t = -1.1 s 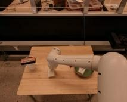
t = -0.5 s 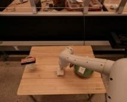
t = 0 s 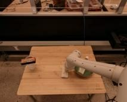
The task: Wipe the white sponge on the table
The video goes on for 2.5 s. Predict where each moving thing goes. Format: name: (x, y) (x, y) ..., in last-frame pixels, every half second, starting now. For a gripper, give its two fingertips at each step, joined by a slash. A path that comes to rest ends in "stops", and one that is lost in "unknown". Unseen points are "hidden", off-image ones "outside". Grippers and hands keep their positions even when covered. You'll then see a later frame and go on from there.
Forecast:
white sponge: (65, 70) (67, 77) (66, 84) (60, 88) (54, 86) (48, 84)
robot's right gripper: (68, 70)/(64, 70) (70, 76)/(67, 75) (69, 82)/(66, 82) (60, 89)/(56, 90) (52, 87)/(49, 88) (50, 80)/(46, 81)

